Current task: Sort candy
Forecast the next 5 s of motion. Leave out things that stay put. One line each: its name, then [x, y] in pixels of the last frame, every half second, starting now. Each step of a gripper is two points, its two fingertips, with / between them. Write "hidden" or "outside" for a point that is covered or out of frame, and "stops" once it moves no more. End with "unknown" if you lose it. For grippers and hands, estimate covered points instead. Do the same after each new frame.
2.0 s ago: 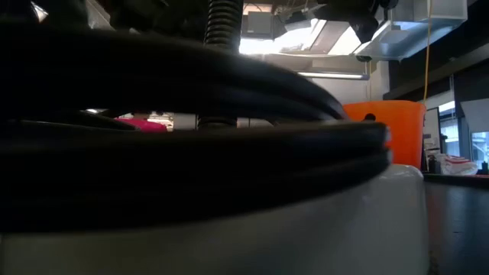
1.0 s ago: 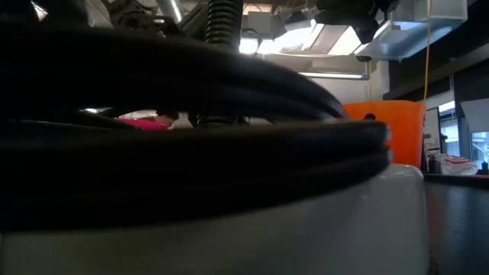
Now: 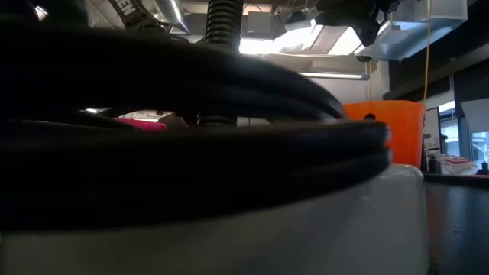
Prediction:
left gripper: [214, 141]/[195, 141] [214, 136]/[195, 136] [212, 111]/[193, 111] [195, 93]/[176, 93] [170, 88]/[151, 88] [145, 84]/[126, 84] [141, 84]/[122, 84] [138, 92]/[118, 92] [134, 100]/[115, 100] [136, 101]/[117, 101] [145, 88]/[130, 88]

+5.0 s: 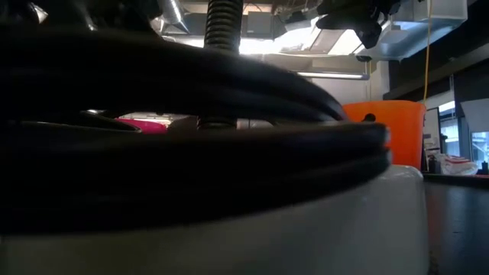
left gripper: [145, 88]/[130, 88] [164, 95]/[149, 95] [176, 141]/[160, 141] [176, 160]/[157, 160] [176, 169]/[159, 169] [176, 172]/[164, 172] [180, 141]/[168, 141] [149, 57]/[138, 57] outside outside outside
right gripper: [316, 10]/[316, 24] [316, 10]/[316, 24] [316, 11]/[316, 24] [311, 25]/[311, 38] [310, 27]/[310, 40] [309, 27]/[309, 40] [309, 26]/[309, 38] [309, 26]/[309, 38] [309, 26]/[309, 39] [309, 25]/[310, 39] [344, 21]/[340, 40]

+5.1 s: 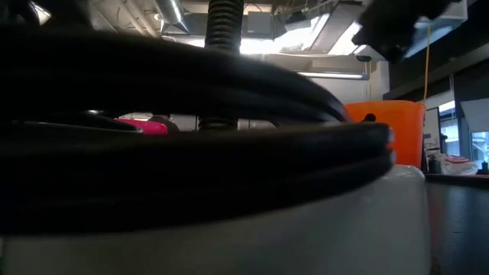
left gripper: outside [125, 6]/[116, 2] outside outside outside [131, 31]/[117, 24] [132, 35]/[118, 29] [134, 40]/[119, 34] [134, 43]/[119, 38] [134, 46]/[119, 41] [133, 50]/[118, 44]
right gripper: [358, 20]/[352, 40] [429, 23]/[416, 48] [455, 60]/[443, 76] [465, 61]/[453, 79] [476, 63]/[463, 82] [486, 64]/[473, 86] [481, 69]/[468, 90] [475, 74]/[462, 94] [472, 76]/[459, 97] outside outside

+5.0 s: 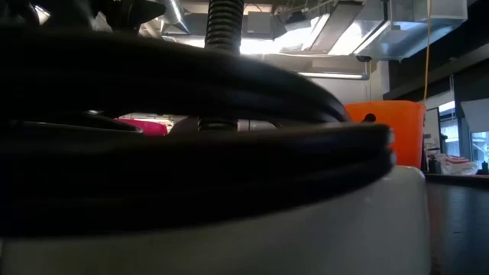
white base with coiled black cable: [212, 167] [214, 167] [216, 167] [217, 170] [219, 175] stops
small wrapped candy: hidden hidden hidden hidden [263, 50] [245, 40] [236, 47] [234, 47] [237, 46] hidden hidden
left gripper: [133, 50]/[118, 44] [132, 41]/[117, 37] [132, 32]/[116, 30] [126, 29]/[100, 31] [116, 32]/[72, 41] [123, 33]/[81, 44] [127, 33]/[83, 43] [128, 33]/[83, 41] [125, 34]/[78, 38] [125, 40]/[79, 43] [125, 40]/[79, 43]
right gripper: outside outside outside [276, 56]/[285, 61] [247, 41]/[255, 49] [233, 28]/[238, 37] [225, 37]/[230, 46] [223, 36]/[229, 46] [225, 35]/[231, 44] [215, 23]/[225, 40] [215, 23]/[225, 40]

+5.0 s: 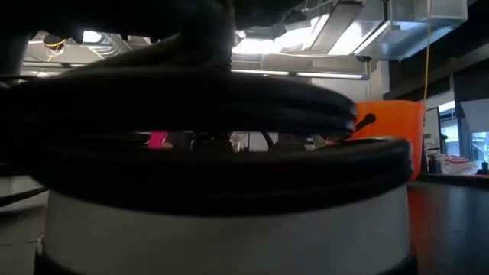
left gripper: [125, 40]/[79, 43] [125, 40]/[79, 43] [157, 47]/[145, 32] [146, 40]/[121, 32] [147, 40]/[128, 35] [151, 42]/[139, 37] [151, 42]/[139, 38] [151, 43]/[138, 39] [138, 42]/[113, 41] [120, 40]/[77, 42] [125, 40]/[81, 44]
right gripper: [215, 23]/[225, 40] [218, 23]/[227, 40] [256, 5]/[251, 18] [263, 90]/[280, 106] [267, 139]/[293, 154] [272, 160]/[297, 168] [277, 167]/[293, 172] [274, 156]/[284, 160] [255, 113]/[263, 118] [232, 68]/[239, 73] [223, 47]/[231, 54]

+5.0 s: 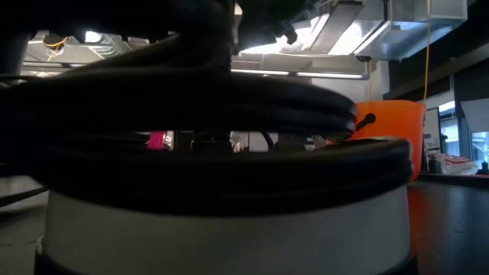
left gripper: [125, 40]/[81, 44] [128, 44]/[83, 46] [131, 44]/[88, 48] [132, 44]/[88, 48] [144, 42]/[88, 44] [153, 43]/[92, 44] [134, 50]/[104, 55] [122, 64]/[104, 69] [114, 82]/[96, 84] [107, 99]/[88, 99] [149, 115]/[130, 115]
right gripper: [223, 47]/[231, 54] [219, 38]/[226, 46] [215, 34]/[223, 43] [215, 31]/[224, 46] [231, 30]/[240, 43] [254, 29]/[261, 37] outside outside outside outside outside

